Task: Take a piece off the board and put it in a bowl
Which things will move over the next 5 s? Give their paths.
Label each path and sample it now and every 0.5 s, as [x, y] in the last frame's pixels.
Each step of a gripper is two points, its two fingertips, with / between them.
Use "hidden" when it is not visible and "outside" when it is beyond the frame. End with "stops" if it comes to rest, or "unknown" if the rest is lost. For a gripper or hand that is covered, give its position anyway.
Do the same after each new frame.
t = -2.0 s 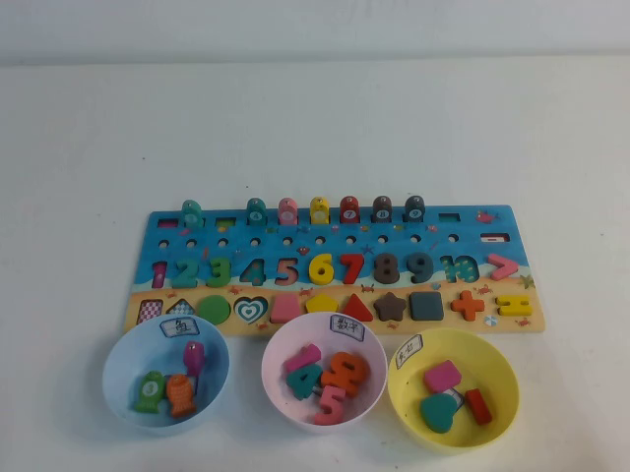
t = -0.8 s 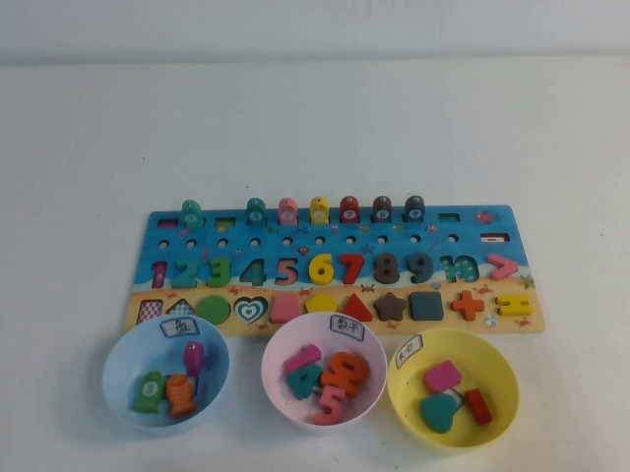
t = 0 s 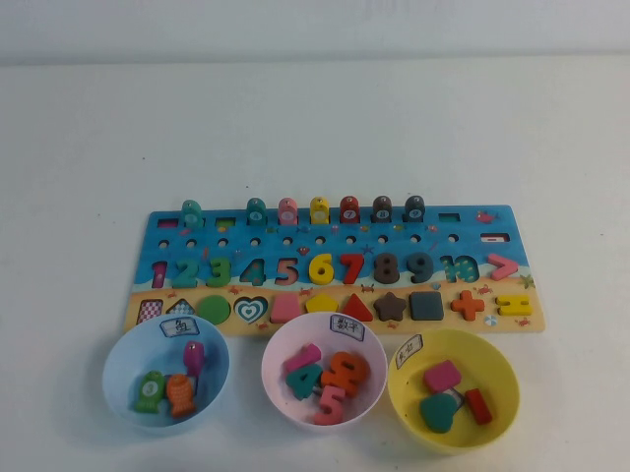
robot's right gripper: outside [621, 294]/[621, 294] [513, 237]/[513, 237] [425, 178]/[431, 173] [422, 192]/[428, 164] [415, 206]/[422, 181] [413, 202]/[420, 176] [398, 199]/[396, 171] [416, 191]/[416, 164] [416, 212]/[417, 188] [414, 206]/[416, 187]

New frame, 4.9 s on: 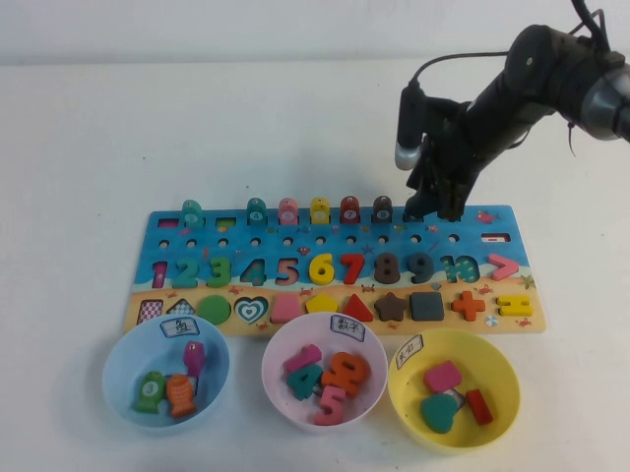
dark blue fish piece number 9: [414, 208] [414, 208] [414, 210] [414, 210] [415, 210] [416, 211] [417, 213] [417, 213] [415, 204] [415, 154] [339, 251]
robot's right gripper: [412, 211]/[413, 189] [415, 207]/[416, 192] [410, 214]/[412, 201] [410, 211]/[411, 203] [412, 211]/[413, 203] [413, 213]/[413, 205] [415, 215]/[414, 208] [412, 214]/[412, 207] [412, 203]/[411, 196] [417, 178]/[416, 170] [347, 242]/[346, 233]

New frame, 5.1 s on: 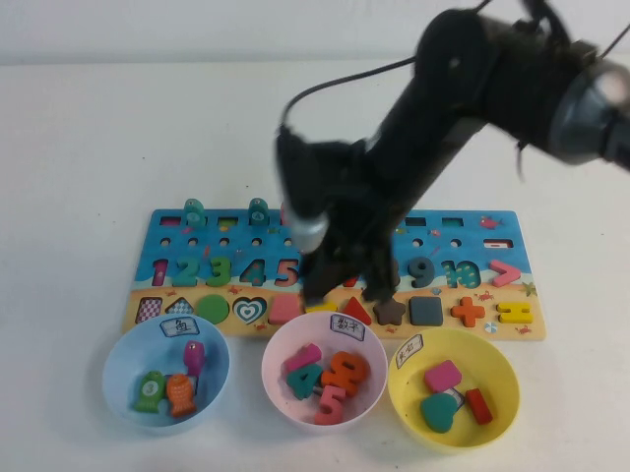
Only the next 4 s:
dark blue fish piece number 9: [314, 290] [159, 338] [163, 368] [170, 357] stops
robot's right gripper: [314, 285]/[311, 275] [154, 337]/[153, 325] [150, 375]/[149, 316] [207, 302]/[206, 299] [282, 190]/[281, 189] [414, 190]/[414, 189] outside outside outside

